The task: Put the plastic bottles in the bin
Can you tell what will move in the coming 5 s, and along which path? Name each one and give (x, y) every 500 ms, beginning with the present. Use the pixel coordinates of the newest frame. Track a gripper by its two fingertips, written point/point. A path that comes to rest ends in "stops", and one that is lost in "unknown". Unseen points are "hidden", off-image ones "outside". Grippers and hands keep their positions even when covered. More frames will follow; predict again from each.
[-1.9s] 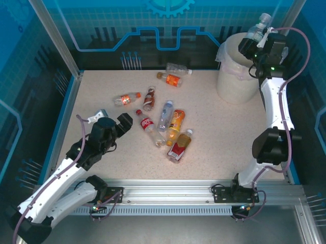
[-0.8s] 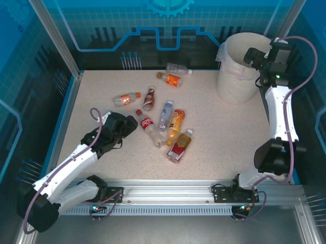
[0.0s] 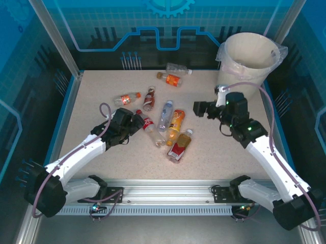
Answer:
tea bottle with red and gold label: (180, 146) (180, 146) (180, 146) (188, 144) (197, 144) (202, 145) (202, 141) (204, 103) (235, 48) hidden hidden
robot's left gripper: (126, 133)/(139, 122) (132, 131)/(145, 119) (134, 133)/(148, 121) (135, 133)/(148, 122) (138, 134)/(151, 124) (139, 136)/(152, 126) (139, 137)/(152, 127) (140, 135)/(151, 124) (143, 139)/(154, 128) stops
robot's right gripper: (197, 103)/(214, 101) (188, 138)/(206, 136) (180, 149)/(198, 149) (183, 146)/(201, 148) (192, 144)/(209, 149) (190, 149)/(207, 152) (196, 148)/(208, 148) (198, 114)/(209, 114) (224, 55)/(232, 61) (244, 33)/(248, 47) (246, 31)/(251, 50)

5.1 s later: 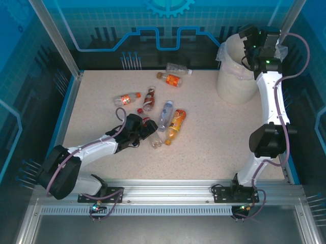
Coca-Cola bottle with red cap: (150, 129) (150, 129) (150, 129) (149, 129) (147, 128) (166, 111) (176, 104) (177, 104) (183, 104) (205, 87) (232, 50)
robot's left gripper: (142, 137)/(154, 127) (137, 130)/(151, 121) (140, 124)/(152, 117) (141, 127)/(151, 123) (142, 123)/(150, 119) (166, 104)/(172, 102) (178, 97)/(182, 97) (179, 96)/(183, 97) (178, 97)/(184, 97) (165, 97)/(177, 94) (143, 111)/(157, 105)
robot's right gripper: (244, 31)/(250, 50) (215, 59)/(231, 65) (193, 101)/(207, 99) (190, 110)/(202, 110) (187, 115)/(199, 113) (176, 122)/(186, 118) (170, 125)/(179, 119) (170, 122)/(176, 119) (172, 123)/(176, 120) (196, 101)/(202, 102) (220, 59)/(226, 61)

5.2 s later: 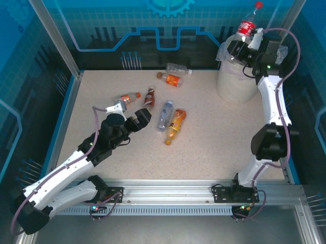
Coca-Cola bottle with red cap: (243, 34) (250, 29) (244, 37) (247, 55) stops
orange juice bottle: (175, 126) (175, 126) (175, 126) (175, 126) (175, 126) (175, 126) (175, 126) (177, 126) (184, 126) (188, 123) (198, 110)
robot's left gripper: (134, 118)/(148, 111) (125, 127)/(140, 118) (124, 128)/(139, 119) (125, 129)/(140, 120) (128, 126)/(142, 116) (133, 125)/(147, 115) (137, 134)/(150, 123) (139, 133)/(152, 122) (140, 133)/(153, 123) (149, 128)/(163, 120) (152, 128)/(166, 120)
robot's right gripper: (229, 46)/(235, 49) (236, 40)/(244, 45) (231, 40)/(243, 47) (238, 43)/(253, 52) (220, 58)/(238, 60) (189, 99)/(206, 102) (182, 124)/(196, 130) (172, 126)/(186, 131) (178, 127)/(191, 129) (181, 127)/(190, 127) (188, 122)/(198, 121)

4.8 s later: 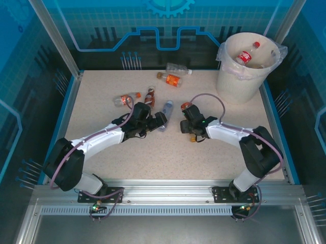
orange juice bottle: (190, 121) (211, 95) (232, 68) (251, 44) (256, 38) (246, 39) (235, 48) (233, 49) stops
pale blue water bottle: (165, 116) (165, 116) (165, 116) (165, 116) (165, 116) (165, 116) (165, 116) (165, 116) (165, 116) (168, 116) (183, 116)
robot's left gripper: (150, 128)/(164, 120) (159, 124)/(172, 118) (155, 125)/(168, 119) (155, 126)/(168, 120) (154, 127)/(167, 121) (151, 126)/(166, 121) (154, 118)/(170, 115) (152, 122)/(169, 122) (154, 125)/(167, 126) (158, 125)/(166, 126) (176, 127)/(183, 129)
robot's right gripper: (185, 126)/(194, 125) (197, 110)/(206, 111) (219, 75)/(227, 77) (243, 45)/(252, 49) (248, 39)/(256, 45) (236, 36)/(251, 43) (238, 42)/(256, 48) (218, 79)/(234, 80) (200, 118)/(213, 120) (200, 123)/(214, 125) (199, 125)/(211, 127)

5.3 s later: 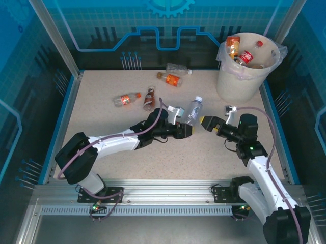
orange juice bottle: (233, 49) (233, 49) (233, 49) (233, 49) (233, 49) (233, 49) (232, 49) (234, 52) (238, 55) (240, 59) (240, 59)
pale blue water bottle: (192, 116) (199, 116) (201, 116) (209, 104) (229, 72) (242, 52) (245, 51) hidden hidden hidden (253, 64)
robot's left gripper: (189, 129)/(194, 130) (200, 130)/(202, 131) (200, 130)/(202, 131) (190, 126)/(198, 128) (155, 133)/(170, 132) (137, 136)/(153, 132) (138, 138)/(154, 135) (138, 138)/(154, 134) (135, 135)/(150, 129) (123, 113)/(139, 103) (117, 91)/(134, 93)
robot's right gripper: (201, 118)/(209, 122) (198, 110)/(204, 111) (196, 106)/(200, 107) (199, 104)/(204, 105) (225, 73)/(232, 76) (252, 34)/(261, 40) (254, 36)/(263, 40) (241, 41)/(258, 47) (237, 44)/(257, 50) (211, 72)/(228, 72) (193, 99)/(209, 94)

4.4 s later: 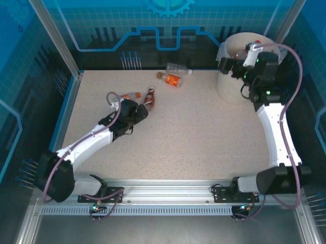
small soda bottle with orange cap: (126, 99) (126, 99) (125, 99) (123, 99) (122, 97) (127, 96) (149, 100) (175, 110) (188, 117) stops
robot's left gripper: (127, 120)/(142, 111) (118, 92)/(135, 92) (117, 90)/(131, 96) (117, 101)/(129, 107) (119, 106)/(127, 109) (120, 102)/(130, 103) (147, 109)/(157, 110) (179, 121)/(186, 124) (192, 125)/(196, 129) (192, 125)/(196, 129) (187, 124)/(196, 128)
robot's right gripper: (223, 60)/(243, 61) (191, 99)/(206, 95) (198, 101)/(216, 97) (200, 102)/(218, 98) (203, 102)/(221, 98) (202, 108)/(219, 105) (200, 109)/(215, 107) (193, 103)/(204, 103) (185, 108)/(194, 107) stops

